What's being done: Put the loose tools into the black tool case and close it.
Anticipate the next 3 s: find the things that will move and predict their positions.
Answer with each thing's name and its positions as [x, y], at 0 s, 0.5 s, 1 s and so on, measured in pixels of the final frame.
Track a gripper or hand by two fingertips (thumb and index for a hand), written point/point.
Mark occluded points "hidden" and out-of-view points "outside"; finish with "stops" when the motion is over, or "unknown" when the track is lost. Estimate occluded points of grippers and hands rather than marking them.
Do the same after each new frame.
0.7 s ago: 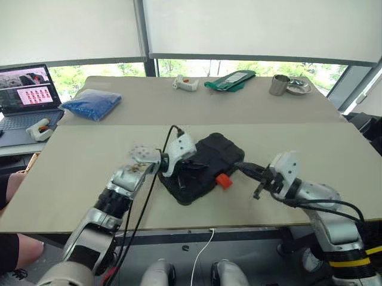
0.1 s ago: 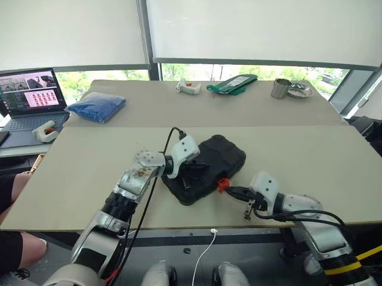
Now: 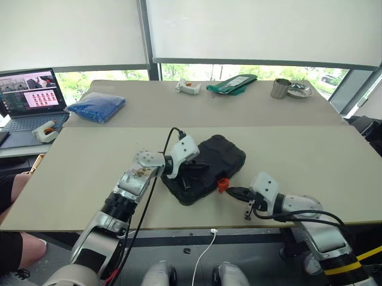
left gripper: [209, 164]/[209, 166] [209, 164]/[210, 165] [209, 164]/[210, 165] [209, 164]/[210, 165] [208, 164]/[209, 166] [185, 161]/[190, 167] [133, 151]/[147, 172]
right gripper: [226, 189]/[226, 191] [221, 188]/[221, 190] [218, 186]/[218, 188] [218, 184]/[218, 186] [217, 182]/[217, 183] [226, 177]/[224, 184] [253, 169]/[245, 187]
person's hand: outside outside [363, 234]/[364, 239] [362, 232]/[363, 237] [361, 231]/[361, 235] [359, 228]/[359, 232] outside

